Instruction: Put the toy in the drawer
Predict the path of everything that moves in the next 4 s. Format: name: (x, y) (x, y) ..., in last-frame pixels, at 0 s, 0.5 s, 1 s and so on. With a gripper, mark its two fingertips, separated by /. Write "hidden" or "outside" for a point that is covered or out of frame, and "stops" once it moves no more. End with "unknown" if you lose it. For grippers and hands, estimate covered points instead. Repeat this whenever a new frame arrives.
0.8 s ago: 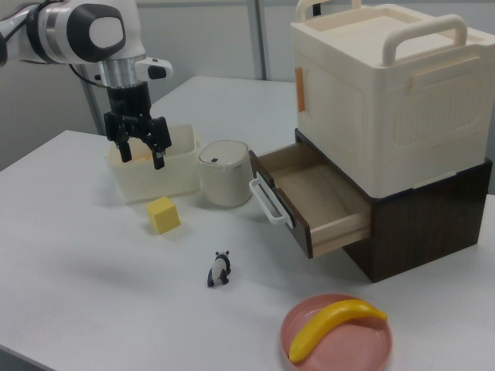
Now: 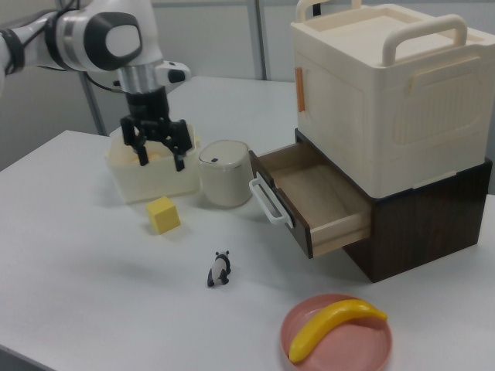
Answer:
panda toy: (220, 269) (220, 269) (220, 269) (218, 258) (218, 236) (261, 184) (296, 148) (303, 169) (310, 189)
gripper: (180, 170)/(146, 165) (231, 213)/(194, 211) (232, 251)/(197, 253) (231, 268)/(208, 270) (219, 230)/(205, 232) (226, 153)/(213, 154) (311, 147)/(298, 151) (316, 187)/(298, 191) (301, 164)/(264, 170)

